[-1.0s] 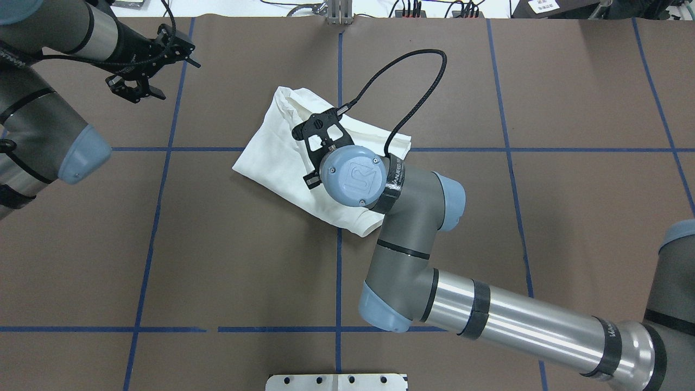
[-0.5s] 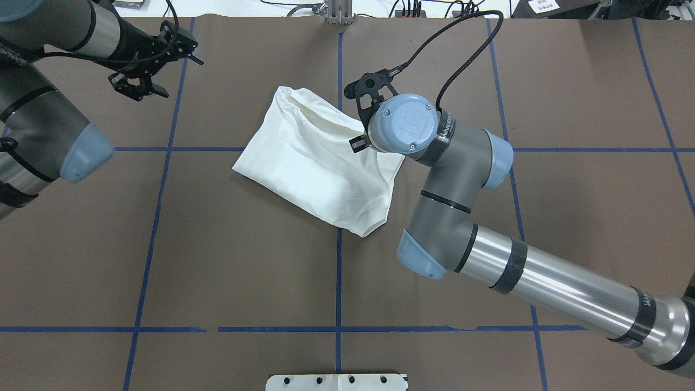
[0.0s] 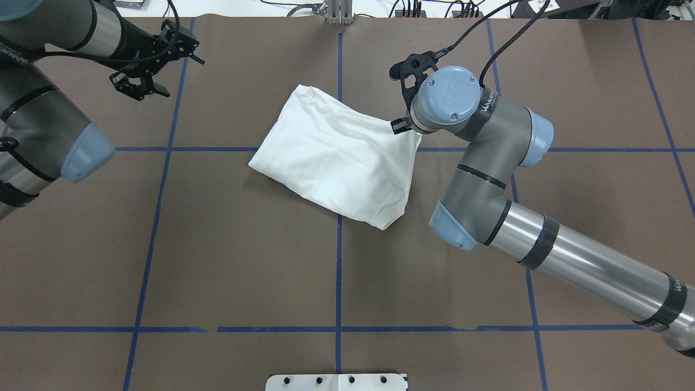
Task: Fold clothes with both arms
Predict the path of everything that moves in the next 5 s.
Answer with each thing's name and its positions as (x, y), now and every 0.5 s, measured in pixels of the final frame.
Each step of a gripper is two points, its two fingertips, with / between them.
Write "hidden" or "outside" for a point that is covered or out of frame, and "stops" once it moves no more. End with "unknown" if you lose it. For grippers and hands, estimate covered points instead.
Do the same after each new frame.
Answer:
robot's left gripper: (169, 91)/(201, 62) (169, 91)/(201, 61) (156, 84)/(190, 58) (46, 64)/(90, 56) outside outside outside outside outside outside outside
robot's right gripper: (416, 123)/(416, 123) (416, 117)/(429, 112) (435, 91)/(472, 77) (559, 46)/(597, 28) outside outside outside outside outside outside outside

